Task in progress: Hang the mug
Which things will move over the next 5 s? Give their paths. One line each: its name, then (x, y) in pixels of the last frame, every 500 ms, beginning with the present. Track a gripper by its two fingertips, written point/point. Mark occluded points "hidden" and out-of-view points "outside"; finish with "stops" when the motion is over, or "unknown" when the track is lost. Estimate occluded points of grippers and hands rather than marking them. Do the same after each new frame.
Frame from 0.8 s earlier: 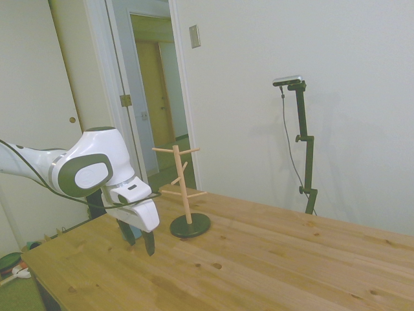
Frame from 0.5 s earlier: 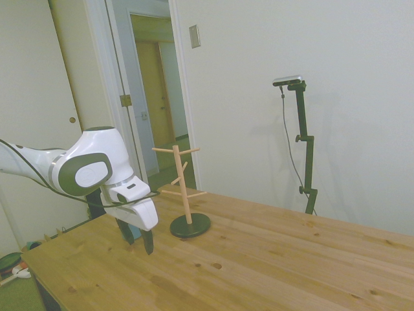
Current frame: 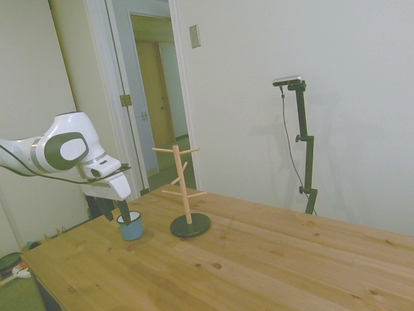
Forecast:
blue enamel mug: (131, 226) (131, 226) (131, 226) (131, 226) (131, 226) (131, 226) (131, 226) (134, 228) (137, 228) (141, 215) (144, 204)
gripper: (128, 222)/(112, 218) (130, 210)/(115, 209) (125, 215)/(111, 215) (127, 216)/(113, 216) (127, 219)/(113, 220) (127, 221)/(114, 222) (130, 222)/(118, 223) (130, 223)/(124, 224) (131, 227)/(130, 227) (137, 216)/(137, 216) (135, 201)/(135, 201)

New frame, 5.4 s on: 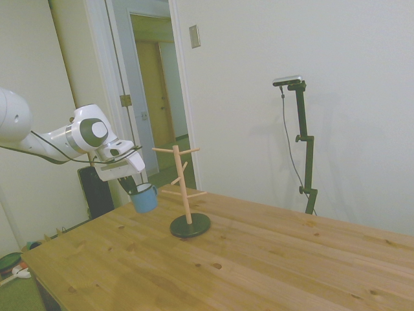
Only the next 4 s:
blue enamel mug: (144, 198) (141, 190) (133, 171) (135, 158) (140, 154) (140, 153) (143, 153) (149, 154) (152, 156)
gripper: (136, 197)/(136, 197) (133, 189)/(133, 189) (124, 171)/(124, 171) (126, 155)/(126, 155) (132, 154)/(132, 154) (131, 154)/(131, 154) (134, 153)/(134, 153) (141, 153)/(141, 153) (143, 155)/(143, 155)

